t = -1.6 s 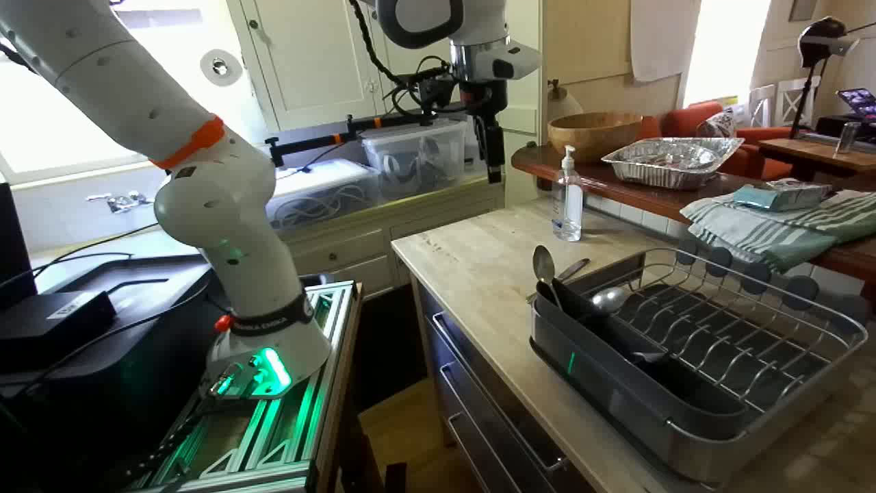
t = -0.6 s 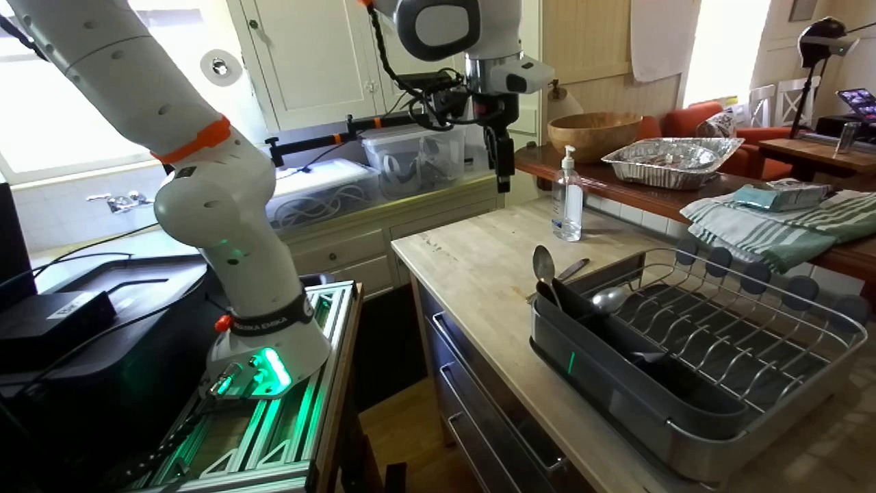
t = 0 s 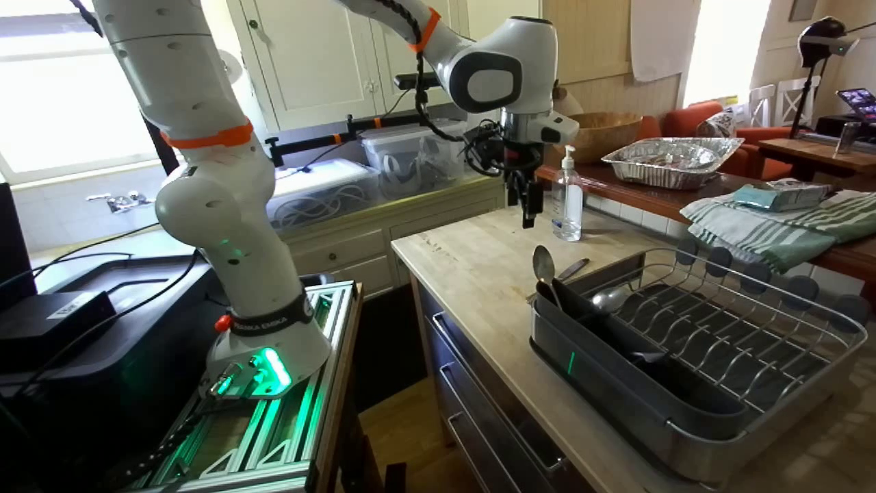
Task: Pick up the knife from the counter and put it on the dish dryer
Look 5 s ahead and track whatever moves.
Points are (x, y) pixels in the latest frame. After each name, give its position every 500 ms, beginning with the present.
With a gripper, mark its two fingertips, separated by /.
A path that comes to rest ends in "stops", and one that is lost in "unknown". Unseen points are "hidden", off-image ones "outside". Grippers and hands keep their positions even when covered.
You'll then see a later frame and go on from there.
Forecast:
gripper: (527, 227)/(512, 206) (531, 231)/(516, 211) (536, 236)/(519, 215) (546, 253)/(526, 234) (560, 263)/(536, 247) (567, 270)/(541, 254) (568, 280)/(543, 265) (565, 281)/(552, 274) (564, 279)/(558, 276) (562, 277)/(556, 274) (569, 273)/(563, 270)

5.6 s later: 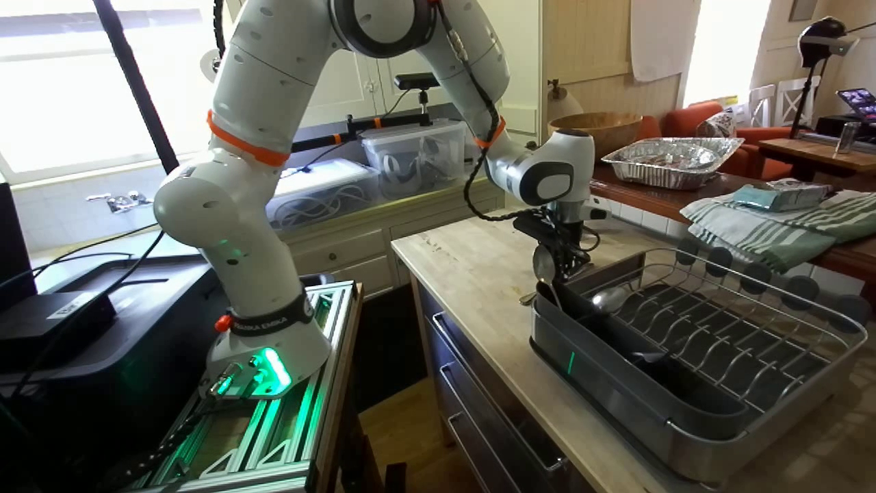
gripper: (563, 284)/(557, 280) (566, 287)/(550, 278) (563, 295)/(536, 278) (555, 295)/(537, 283) (549, 292)/(545, 289) (547, 291)/(543, 288) (548, 292)/(540, 287) (571, 281)/(547, 268) (582, 275)/(553, 261) (589, 274)/(561, 261) (589, 277)/(565, 265)

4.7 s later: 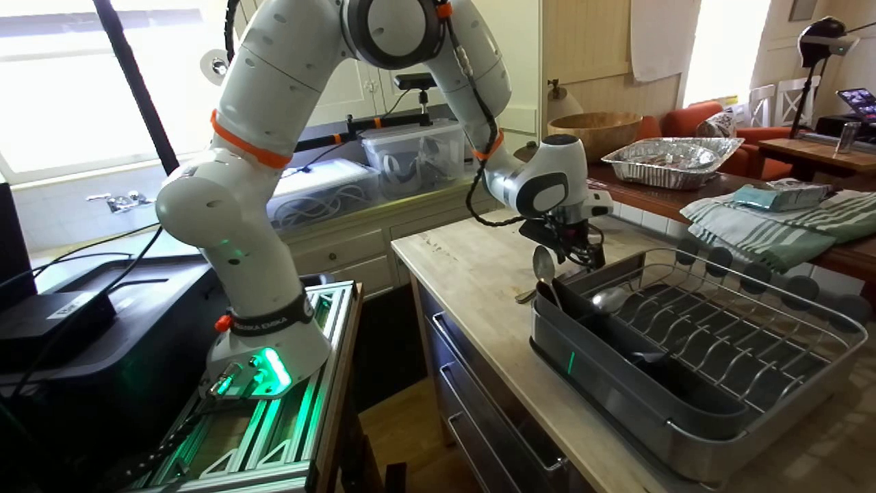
silver table knife: (554, 282) (554, 282) (556, 282) (557, 281) (557, 281) (557, 281) (553, 284) (546, 288) stops
gripper: (590, 276)/(562, 263) (588, 275)/(571, 267) (585, 270)/(577, 266) (584, 268)/(576, 264) (585, 261)/(577, 257) (587, 261)/(579, 258) (590, 269)/(582, 265) (577, 280)/(569, 276) (574, 283)/(567, 279) (579, 274)/(572, 269) (586, 268)/(578, 263)

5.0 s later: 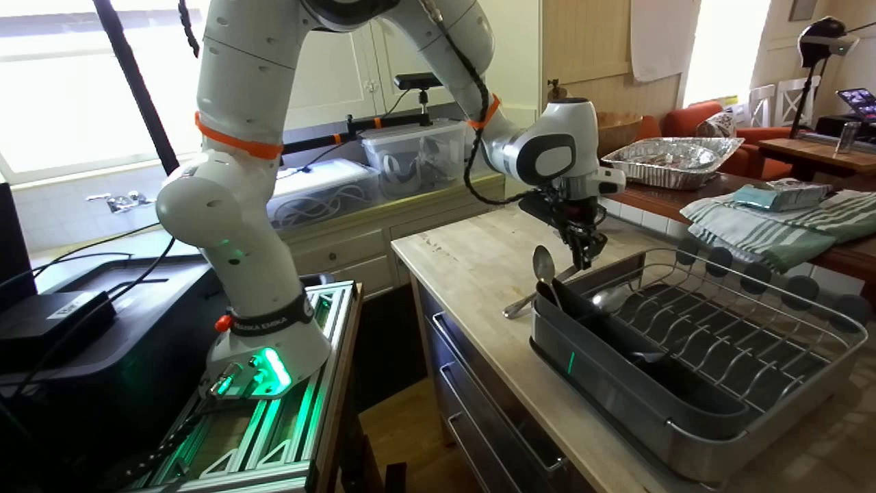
silver table knife: (545, 289) (541, 295) (538, 300) (538, 301) (538, 300) (538, 300) (538, 300) (538, 300) (545, 294) (557, 277) (555, 256)
gripper: (586, 268)/(578, 263) (589, 273)/(582, 268) (584, 283)/(577, 278) (579, 292)/(573, 287) (582, 293)/(570, 284) (571, 295)/(549, 276) (550, 302)/(530, 284) (542, 307)/(534, 299) (545, 303)/(541, 299) (554, 282)/(550, 279) (553, 259)/(549, 257)

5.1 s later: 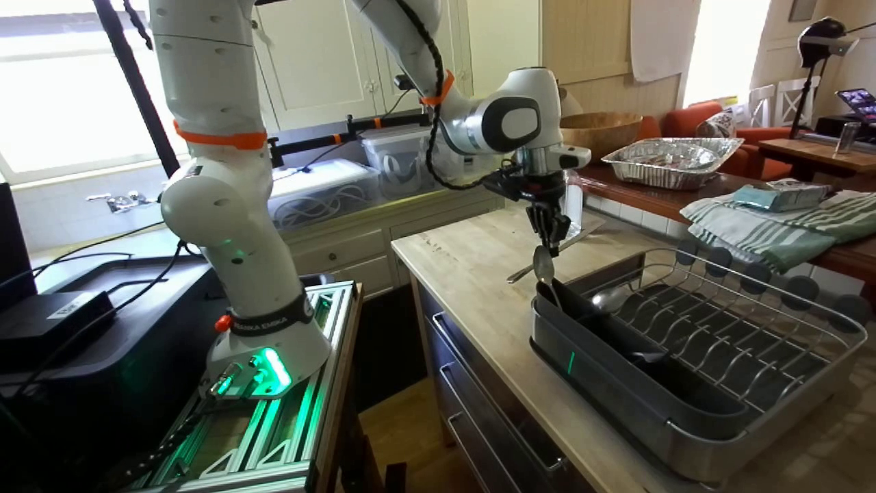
silver table knife: (554, 253) (559, 230) (560, 216) (562, 202) (570, 190) (589, 185) (614, 185) (640, 199) (663, 226) (697, 236) (732, 236)
gripper: (554, 256)/(550, 254) (556, 236)/(552, 234) (556, 222)/(552, 220) (559, 207)/(556, 205) (566, 197)/(563, 195) (578, 196)/(575, 194) (600, 195)/(598, 192) (628, 212)/(625, 208) (650, 241)/(647, 236) (672, 256)/(670, 250) (695, 264)/(693, 257)

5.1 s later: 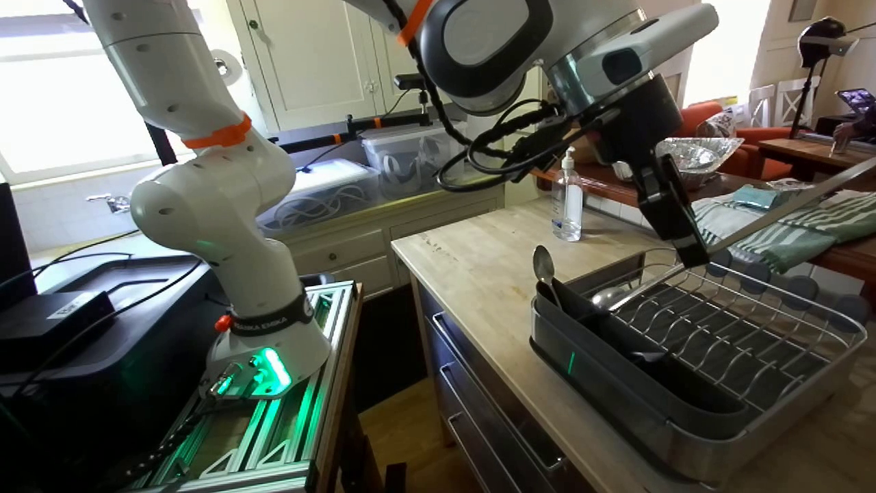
silver table knife: (736, 236) (749, 237) (750, 237) (775, 234) (806, 259) (840, 291) (848, 325) (845, 335) (837, 348) (813, 362) (803, 364)
gripper: (698, 264)/(697, 258) (712, 265)/(711, 258) (712, 264)/(711, 257) (740, 261)/(739, 253) (779, 280)/(778, 272) (815, 311)/(813, 302) (826, 341)/(824, 330) (812, 353)/(812, 343) (810, 363)/(810, 354) (786, 375)/(786, 366) (776, 378)/(776, 369)

